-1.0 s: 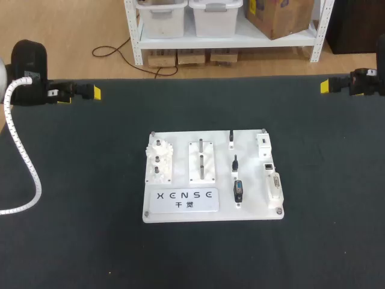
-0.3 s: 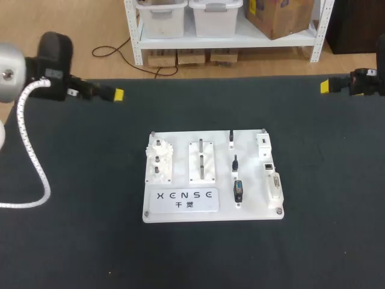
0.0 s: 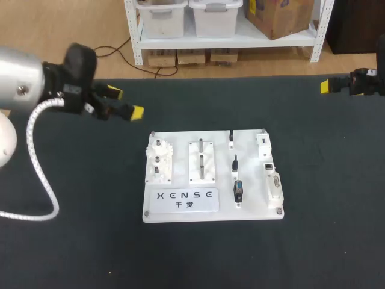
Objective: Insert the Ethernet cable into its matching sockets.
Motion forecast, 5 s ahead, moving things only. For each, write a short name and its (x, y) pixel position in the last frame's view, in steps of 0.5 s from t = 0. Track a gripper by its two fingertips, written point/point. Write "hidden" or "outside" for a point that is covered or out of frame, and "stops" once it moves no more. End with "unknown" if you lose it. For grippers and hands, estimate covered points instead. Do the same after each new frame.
black Ethernet plug: (235, 164) (235, 164) (235, 164) (235, 164) (235, 164) (235, 164) (235, 164) (235, 164) (235, 164) (236, 160) (247, 149)
robot's left gripper: (118, 95)/(139, 111) (152, 123)/(156, 154) (162, 140)/(164, 172) (165, 140)/(166, 172) stops
robot's right gripper: (323, 90)/(350, 92) (323, 90)/(350, 92) (323, 90)/(350, 92) (323, 90)/(350, 92) (287, 92)/(316, 92) (239, 125)/(274, 124) (220, 151)/(257, 147) (220, 162)/(257, 158) (226, 166)/(250, 163) (234, 165)/(239, 164) (245, 150)/(251, 149)

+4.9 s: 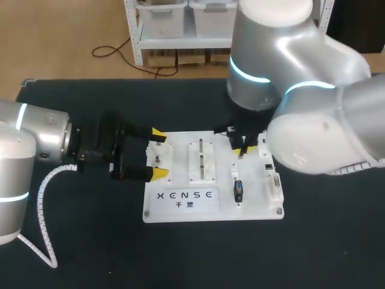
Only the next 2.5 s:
black Ethernet plug: (242, 149) (267, 147) (270, 155) (270, 157) stops
robot's right gripper: (240, 152)/(245, 151) (265, 150)/(271, 149) (268, 158)/(273, 157) (267, 159)/(272, 159) (269, 160)/(274, 159) (269, 163)/(274, 162)

